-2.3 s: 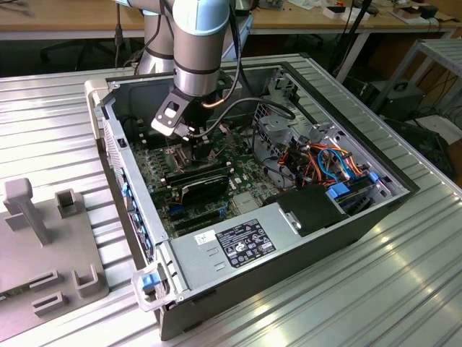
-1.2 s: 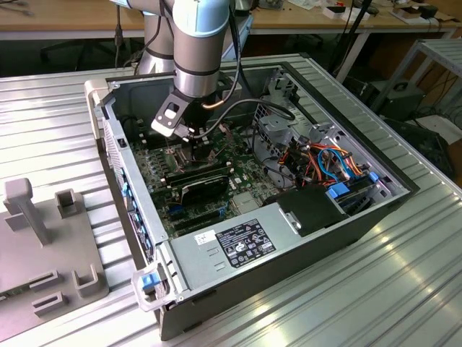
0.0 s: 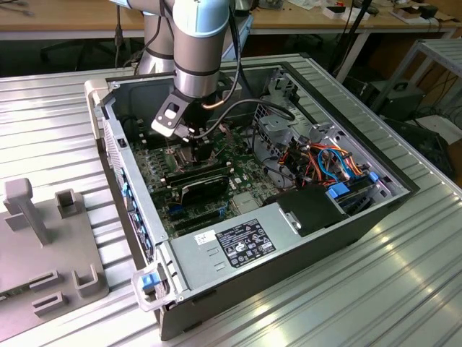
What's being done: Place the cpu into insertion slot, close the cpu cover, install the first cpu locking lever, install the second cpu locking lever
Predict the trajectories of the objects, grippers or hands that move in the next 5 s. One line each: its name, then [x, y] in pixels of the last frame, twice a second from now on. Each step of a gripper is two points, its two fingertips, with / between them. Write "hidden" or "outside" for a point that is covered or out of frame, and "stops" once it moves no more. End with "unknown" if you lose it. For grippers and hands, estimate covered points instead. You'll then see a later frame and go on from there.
gripper: [196, 163]/[186, 145] [196, 162]/[186, 144] [196, 162]/[186, 144] [197, 161]/[186, 143] [197, 159]/[186, 141] [196, 156]/[186, 138] [194, 152]/[189, 143] [191, 145]/[191, 145] stops

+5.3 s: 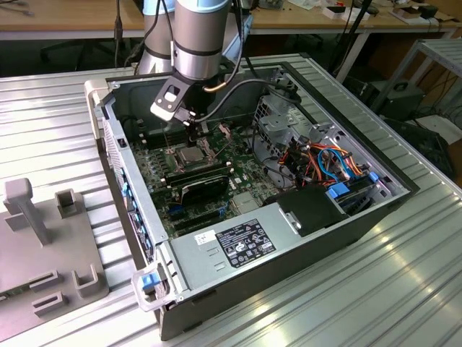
gripper: [191, 144]/[191, 144] [192, 140]/[192, 140] [193, 134]/[193, 134] [195, 133]/[195, 133] [203, 132]/[202, 132] [205, 131]/[205, 131] [206, 131]/[206, 131] [212, 130]/[212, 130] [219, 128]/[219, 128] [224, 127]/[224, 127] [229, 126]/[229, 126]

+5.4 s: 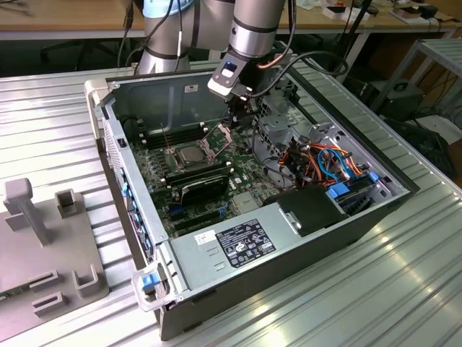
gripper: [233, 126]/[233, 125] [234, 127]/[234, 127] [233, 129]/[233, 129] [232, 129]/[231, 129] [230, 130]/[230, 130] [228, 130]/[228, 130] [227, 130]/[227, 130] [225, 130]/[225, 130] [224, 130]/[224, 130] stops

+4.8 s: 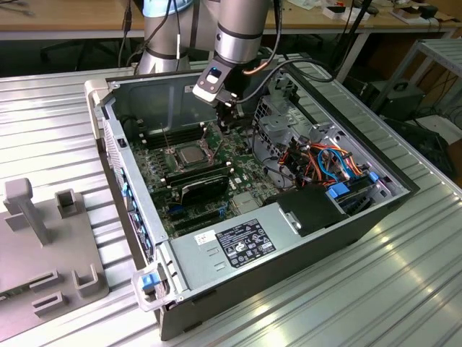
metal CPU cover frame: [211, 139] [209, 139] [207, 139] [206, 140] [204, 140] [198, 145] [191, 152] stops
gripper: [221, 130]/[221, 130] [220, 130]/[219, 130] [217, 130]/[217, 130] [215, 130]/[215, 130] [212, 131]/[212, 131] [210, 131]/[210, 131] [209, 132]/[208, 131] [204, 133]/[204, 133] [200, 135]/[199, 135] [193, 139]/[193, 138] [188, 143]/[188, 142]

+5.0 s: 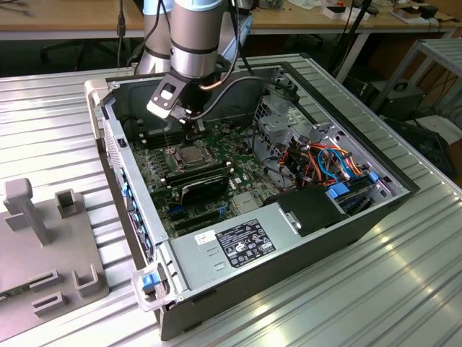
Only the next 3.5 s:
gripper: [188, 143]/[188, 142] [184, 144]/[184, 144] [183, 146]/[183, 146] [183, 147]/[183, 147] [182, 148]/[182, 148] [182, 150]/[182, 150] [181, 151]/[181, 151] [187, 148]/[186, 148]

